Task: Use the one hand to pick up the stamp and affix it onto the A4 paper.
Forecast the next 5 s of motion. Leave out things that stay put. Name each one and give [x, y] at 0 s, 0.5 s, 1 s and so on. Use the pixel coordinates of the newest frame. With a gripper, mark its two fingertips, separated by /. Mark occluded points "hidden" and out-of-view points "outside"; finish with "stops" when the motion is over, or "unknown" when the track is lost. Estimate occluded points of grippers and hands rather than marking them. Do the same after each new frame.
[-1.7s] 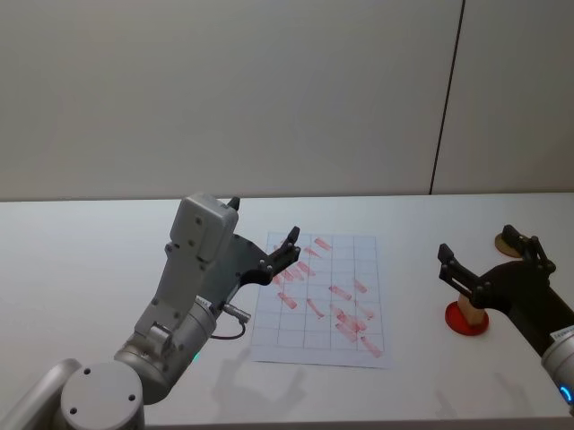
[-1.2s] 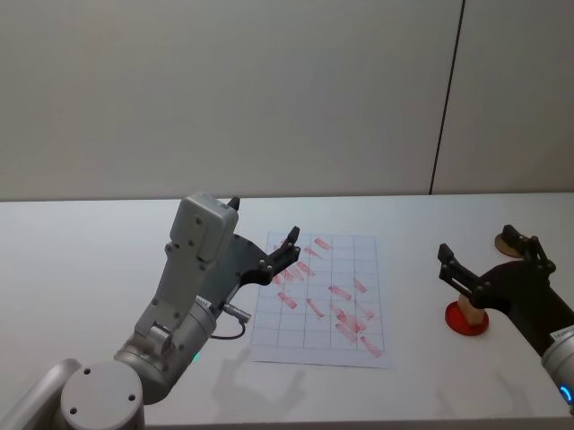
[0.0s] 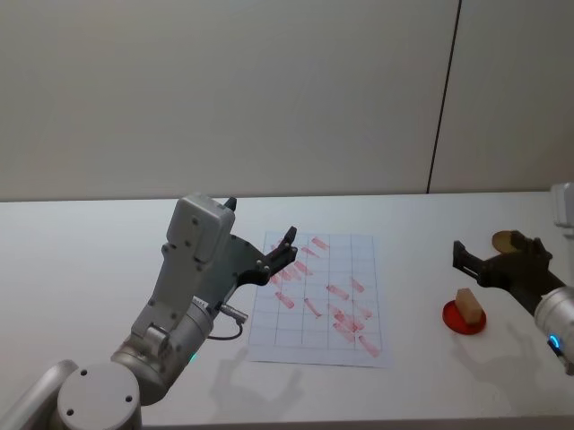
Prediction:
wooden stamp: [471, 307] [471, 307] [471, 307] [471, 307] [471, 307] [469, 308] [467, 308] [451, 293] [417, 261] [361, 291] [333, 328]
robot's right gripper: [452, 258]/[505, 247] [467, 280]/[520, 271] [464, 298]/[514, 291] [452, 309]/[493, 301] [458, 314]/[477, 310] [459, 319]/[470, 317] [458, 323]/[469, 321] [447, 296]/[458, 293] [407, 272]/[417, 268] [352, 303]/[361, 298] [327, 344]/[335, 337]

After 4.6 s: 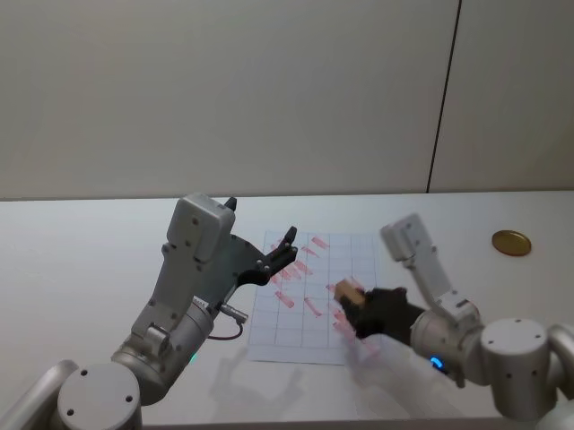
wooden stamp: [350, 297] [329, 335] [327, 343] [327, 344] [332, 331] [349, 263] [394, 272] [439, 281] [459, 291] [461, 302] [464, 305]
gridded paper with red marks: [321, 299] [321, 299] [318, 302] [320, 303] [326, 288] [325, 293] stops
robot's right gripper: [345, 313]/[354, 307] [325, 350]/[333, 343] [325, 361]/[333, 354] [325, 365]/[333, 358] [326, 347]/[334, 341] [339, 276]/[349, 271] [389, 265]/[400, 261] [439, 290]/[450, 287] [450, 303]/[461, 300] [454, 314]/[466, 311] [443, 316]/[476, 306]

